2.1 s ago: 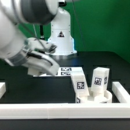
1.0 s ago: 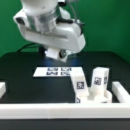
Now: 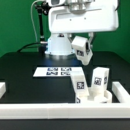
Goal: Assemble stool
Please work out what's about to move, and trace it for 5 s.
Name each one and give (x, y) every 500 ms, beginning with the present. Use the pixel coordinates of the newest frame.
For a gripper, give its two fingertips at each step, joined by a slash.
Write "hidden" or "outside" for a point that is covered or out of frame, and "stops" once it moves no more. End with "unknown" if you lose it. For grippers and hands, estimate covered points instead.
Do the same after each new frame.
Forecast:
white stool leg: (82, 50) (90, 50) (99, 50) (101, 51) (113, 58) (119, 61) (102, 72) (96, 76) (98, 75) (98, 75) (99, 77)
gripper: (77, 49)/(87, 49) (89, 51)/(100, 50) (95, 49)/(107, 48) (95, 49)/(107, 48) (103, 52)/(115, 50) (113, 58)/(127, 56) (99, 66)/(113, 65) (90, 72)/(104, 72) (89, 71)/(102, 70) (92, 71)/(105, 71) (96, 74)/(109, 73)

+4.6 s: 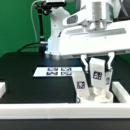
white stool leg: (98, 76) (99, 77) (100, 79) (101, 81) (101, 81) (102, 82) (100, 83) (98, 84) (95, 84) stops
white stool leg: (81, 85) (81, 85) (81, 85) (81, 85) (81, 84) (80, 84) (79, 84) (78, 83) (77, 83) stops
round white stool seat: (95, 98) (95, 98) (95, 98) (95, 98) (95, 98) (94, 98) (93, 97) (92, 97) (91, 97) stops
gripper: (92, 72)/(105, 71) (96, 74)/(109, 73) (97, 74)/(110, 74) (95, 78)/(108, 77) (95, 78)/(108, 77) (96, 79)/(109, 78) (93, 81)/(106, 81) (92, 81)/(105, 81) (87, 80)/(109, 79) (86, 75)/(112, 74) (84, 68)/(111, 67)

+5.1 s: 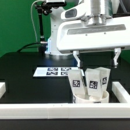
gripper: (84, 68)/(111, 67) (83, 69)/(109, 68) (79, 66)/(105, 65) (78, 68)/(103, 67) (78, 70)/(101, 67) (78, 70)/(96, 67) (90, 71)/(95, 67) (95, 74)/(98, 68) (98, 75)/(101, 70) (95, 76)/(99, 71) (95, 75)/(98, 72)

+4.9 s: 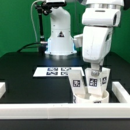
white stool leg: (94, 83) (93, 83) (93, 84) (94, 84) (95, 84) (97, 85) (98, 85) (100, 86) (102, 87) (104, 87) (106, 87)
white stool leg: (77, 83) (76, 83) (76, 83) (76, 83) (76, 82) (78, 82) (79, 82) (82, 82) (85, 82) (87, 83) (87, 83)
white stool leg: (101, 80) (101, 81) (101, 81) (102, 81) (102, 81) (103, 81) (104, 81) (108, 82) (112, 83) (115, 84) (115, 83)
round white stool seat: (91, 97) (90, 97) (89, 97) (89, 97) (89, 97) (92, 97) (93, 97) (95, 97) (98, 98) (100, 98) (101, 98)
gripper: (96, 75)/(98, 72) (93, 75)/(99, 73) (90, 75)/(100, 74) (89, 75)/(102, 75) (89, 75)/(102, 76) (92, 75)/(103, 77) (94, 75)/(104, 77) (97, 75)/(101, 78) (101, 76)/(100, 79) (108, 77)/(104, 79) (112, 69)/(107, 73)

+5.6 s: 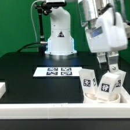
gripper: (105, 69)/(113, 71) (107, 70)/outside (107, 73)/outside (102, 74)/(127, 72) (102, 76)/(121, 71) (97, 79)/(113, 74) (100, 78)/(109, 75) (99, 78)/(110, 76) (99, 77)/(113, 77) (102, 76)/(115, 78) (105, 75)/(115, 79)

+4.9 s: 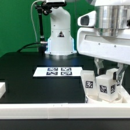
white stool leg: (107, 89) (109, 88) (111, 88) (111, 88) (109, 88) stops
white stool leg: (114, 82) (112, 81) (110, 81) (108, 81) stops
gripper: (105, 76)/(115, 79) (108, 75)/(116, 79) (116, 75)/(117, 79) (118, 75)/(117, 79) (118, 73)/(117, 80) (116, 69)/(122, 76) (109, 70)/(129, 75) (105, 71)/outside (103, 72)/outside (103, 75)/(127, 72) (102, 76)/(121, 71)

